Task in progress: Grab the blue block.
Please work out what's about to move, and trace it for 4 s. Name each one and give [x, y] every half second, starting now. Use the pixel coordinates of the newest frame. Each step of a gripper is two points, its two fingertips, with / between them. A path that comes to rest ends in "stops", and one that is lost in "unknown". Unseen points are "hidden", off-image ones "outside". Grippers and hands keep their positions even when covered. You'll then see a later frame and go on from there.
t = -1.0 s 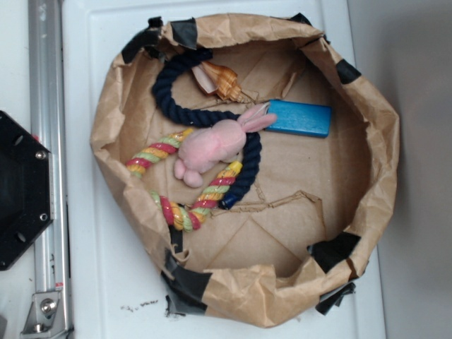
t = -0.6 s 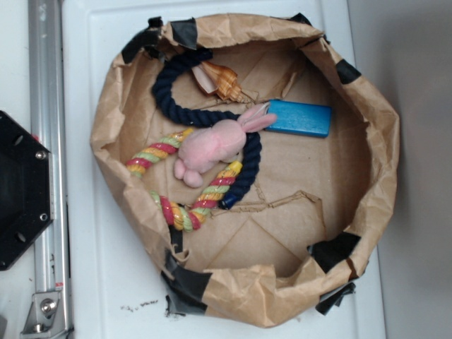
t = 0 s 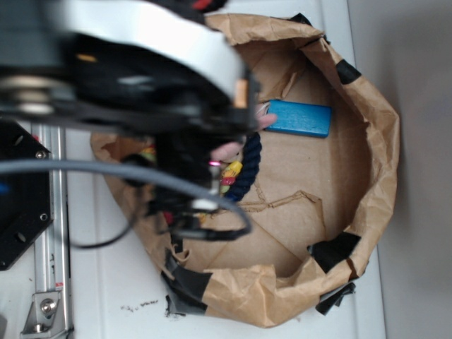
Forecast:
blue block: [298, 118] [298, 118] [298, 118] [298, 119] [297, 119] [290, 123] [262, 149] [252, 166] [272, 158]
pink plush bunny: [215, 145] [215, 145] [215, 145] [215, 145] [215, 145] [213, 147] [191, 158] [176, 170] [185, 174]
multicolored twisted rope: [181, 182] [181, 182] [181, 182] [181, 182] [181, 182] [180, 182] [164, 188] [151, 193] [154, 194]
navy blue rope: [207, 125] hidden hidden hidden [207, 125] [206, 126] [192, 142] [181, 156] [182, 157]
robot's right gripper: [215, 70]/[212, 165] [259, 102]/[255, 172] [269, 67]/[271, 132] [285, 69]/[290, 131] [291, 85]/[297, 145] [274, 104]/[277, 150] [241, 124]/[242, 169] [243, 178]/[245, 239] [251, 123]/[260, 184]

